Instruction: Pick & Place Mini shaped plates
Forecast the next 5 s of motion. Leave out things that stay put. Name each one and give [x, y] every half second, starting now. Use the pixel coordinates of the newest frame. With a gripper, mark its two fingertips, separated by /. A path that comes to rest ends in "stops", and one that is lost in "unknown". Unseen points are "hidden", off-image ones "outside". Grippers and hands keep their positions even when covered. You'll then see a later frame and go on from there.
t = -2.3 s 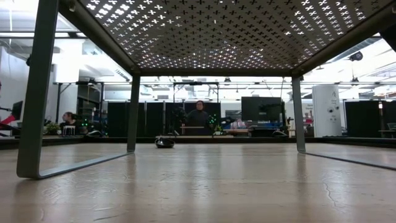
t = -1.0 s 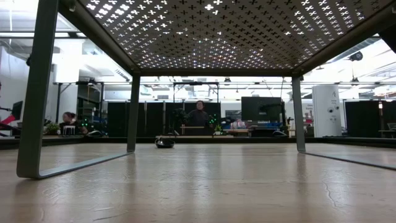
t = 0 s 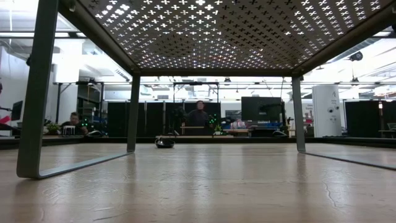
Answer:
small shiny metal dish: [165, 143] [165, 143] [165, 143] [165, 143] [165, 143] [165, 143] [165, 143] [161, 143] [170, 109] hidden hidden
left gripper: outside outside outside [153, 106]/[163, 102] [152, 129]/[162, 125] [151, 140]/[162, 137] [152, 143]/[163, 141] [157, 144]/[160, 142] [166, 109]/[168, 107] outside outside

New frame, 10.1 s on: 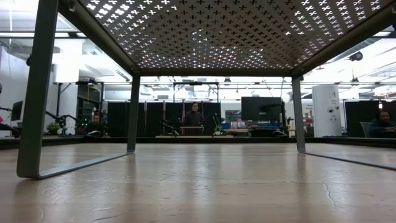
left gripper: outside outside outside outside outside outside outside outside outside [101, 53]/[102, 51] [105, 64]/[105, 62]

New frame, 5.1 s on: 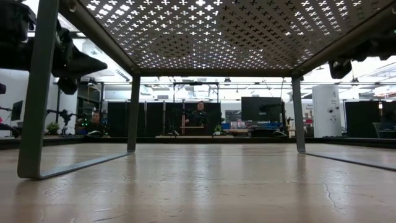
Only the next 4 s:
right gripper: [301, 52]/[303, 55] [299, 66]/[301, 68] stops

